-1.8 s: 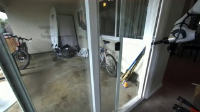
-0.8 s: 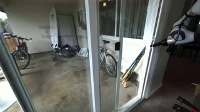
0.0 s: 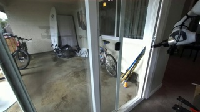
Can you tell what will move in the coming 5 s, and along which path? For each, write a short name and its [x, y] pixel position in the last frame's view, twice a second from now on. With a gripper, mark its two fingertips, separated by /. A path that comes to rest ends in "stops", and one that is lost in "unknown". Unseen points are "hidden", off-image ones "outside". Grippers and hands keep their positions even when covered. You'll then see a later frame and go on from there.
white-framed sliding glass door: [121, 52] [121, 52] [121, 52] [121, 52] [121, 52] [121, 52] [121, 52] [118, 52] [115, 52] [112, 52] [106, 52]
gripper: [154, 45]/[151, 47] [156, 43]/[152, 45] [154, 44]/[150, 45] [154, 44]/[150, 45] [154, 44]/[150, 45] [153, 44]/[149, 46] [153, 44]/[149, 46] [153, 44]/[149, 47] [151, 46]/[147, 48] [148, 47]/[144, 49] [143, 48]/[140, 51]

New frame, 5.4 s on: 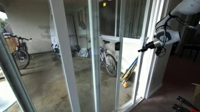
gripper: [141, 48]/[138, 51] [141, 48]/[137, 51] [144, 49]/[139, 51] [144, 52]/[140, 55] [144, 53]/[140, 56] [145, 54]/[140, 56] [151, 51]/[146, 53] [151, 50]/[146, 52] [149, 48]/[145, 50] [148, 47]/[143, 49] [145, 46]/[140, 49]

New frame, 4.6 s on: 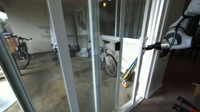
gripper: [147, 47]/[143, 49] [145, 46]/[140, 49] [146, 46]/[141, 48] [145, 46]/[140, 48] [145, 47]/[140, 50] [143, 48]/[139, 51] [144, 48]/[139, 51] [144, 47]/[139, 50] [145, 48]/[141, 51] [149, 44]/[145, 47] [147, 42]/[142, 44]

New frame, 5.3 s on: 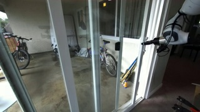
white-framed sliding glass door: [100, 52] [100, 52] [100, 52] [99, 52] [97, 52] [94, 52] [91, 52] [84, 52] [76, 52] [69, 53] [66, 53]
gripper: [146, 42]/[141, 44] [145, 43]/[140, 44] [144, 44]/[140, 45] [144, 44]/[140, 45] [143, 44]/[139, 46] [142, 44]/[137, 46] [140, 45]/[136, 47] [137, 45]/[133, 48] [133, 46]/[130, 49] [130, 46]/[126, 49] [129, 46]/[125, 49]

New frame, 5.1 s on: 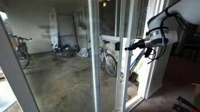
white-framed sliding glass door: [66, 53] [65, 53] [64, 53] [64, 53] [64, 53] [63, 54] [61, 54] stops
gripper: [129, 46]/[125, 49] [129, 47]/[124, 50] [128, 47]/[124, 50] [129, 47]/[125, 49] [129, 46]/[124, 49] [129, 47]/[123, 50] [125, 50]/[119, 54] [110, 56]/[104, 62] [110, 61]/[103, 67] [110, 64]/[104, 71] [110, 64]/[104, 71]

